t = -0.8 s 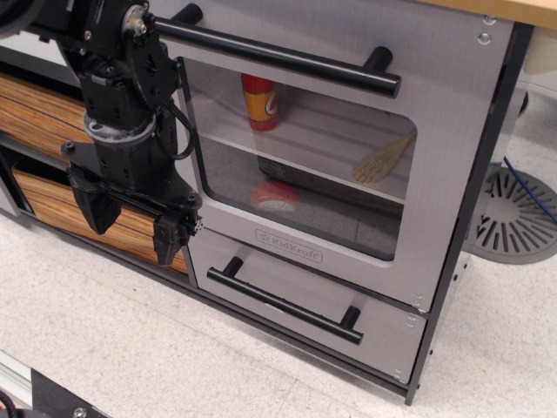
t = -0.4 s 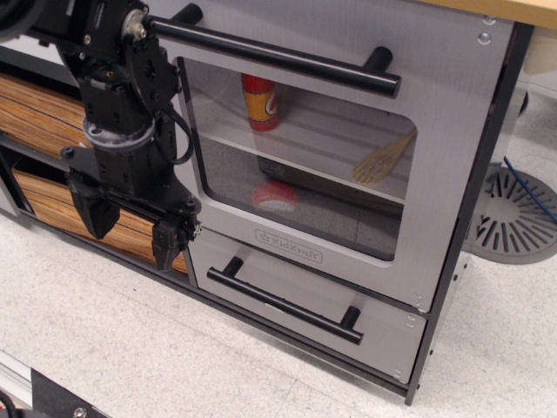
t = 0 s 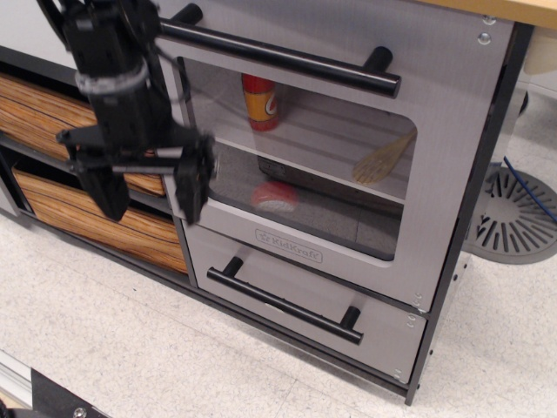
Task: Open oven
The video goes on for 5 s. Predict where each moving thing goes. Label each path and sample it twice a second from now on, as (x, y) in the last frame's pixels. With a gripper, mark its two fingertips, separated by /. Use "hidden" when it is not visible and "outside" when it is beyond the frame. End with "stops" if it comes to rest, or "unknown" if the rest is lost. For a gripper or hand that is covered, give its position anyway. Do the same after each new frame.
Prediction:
gray oven door with window and black handle: (311, 139) (311, 139) (311, 139) (311, 139) (311, 139) (292, 145) (270, 160) (260, 186) (260, 214) (268, 236) (268, 237)
black robot gripper: (116, 219)/(191, 224) (120, 153)/(189, 120) (137, 111)/(199, 56) (172, 107)/(229, 53) (207, 103)/(259, 50) (181, 115)/(243, 64) (143, 98)/(225, 59) outside outside (224, 159)/(320, 124) (198, 166)/(300, 126)

